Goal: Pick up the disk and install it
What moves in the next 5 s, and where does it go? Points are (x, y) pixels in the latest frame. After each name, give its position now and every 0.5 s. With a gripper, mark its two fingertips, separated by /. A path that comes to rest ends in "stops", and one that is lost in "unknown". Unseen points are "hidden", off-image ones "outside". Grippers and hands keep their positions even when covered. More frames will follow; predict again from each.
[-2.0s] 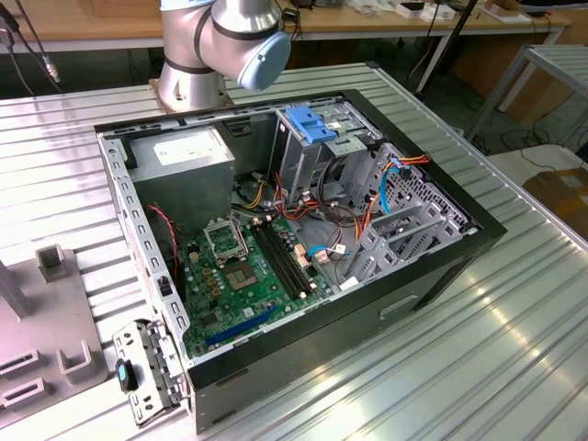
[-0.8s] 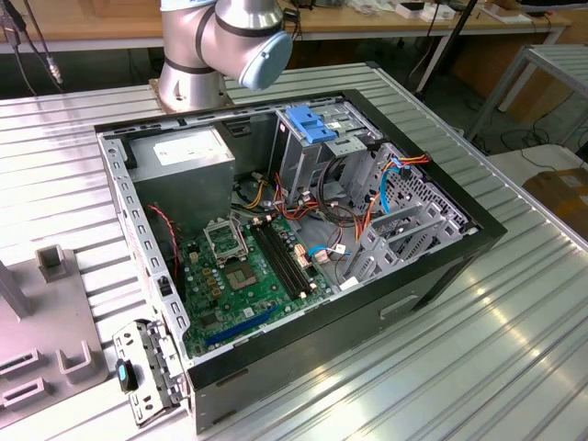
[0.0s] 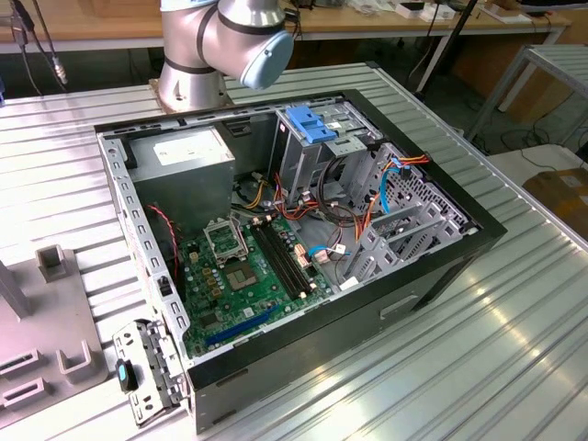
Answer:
hard disk in blue caddy: hidden hidden (0, 29) (0, 26) (3, 23) (9, 21) (30, 20) (50, 18) (74, 17) (104, 15) (129, 14)

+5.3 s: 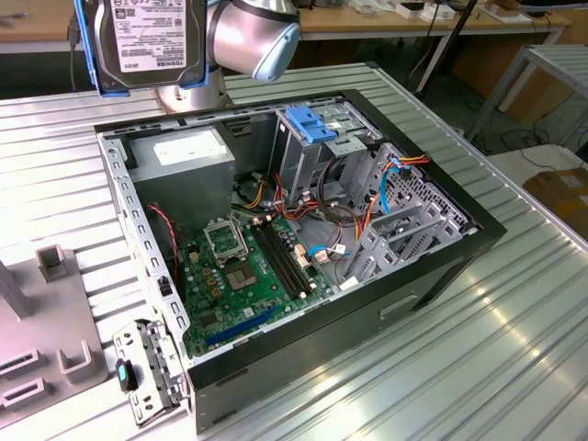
hard disk in blue caddy: (142, 13) (172, 12) (212, 11) (229, 9) (243, 8) (243, 8) (244, 10) (247, 13) (252, 18) (256, 23) (261, 28)

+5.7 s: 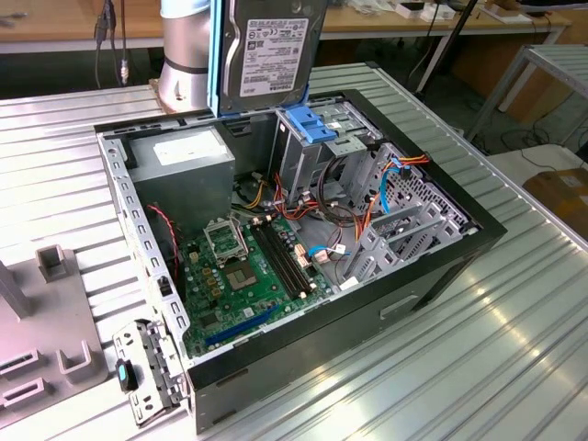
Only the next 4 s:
hard disk in blue caddy: (267, 35) (273, 41) (278, 46) (281, 49) (284, 53) (289, 58) (295, 63) (300, 69) (306, 74)
gripper: outside outside/(259, 4) outside/(265, 10) outside/(269, 13) (257, 1)/(273, 17) (261, 5)/(277, 21) (265, 8)/(281, 25) (272, 16)/(289, 33) (277, 20)/(295, 39)

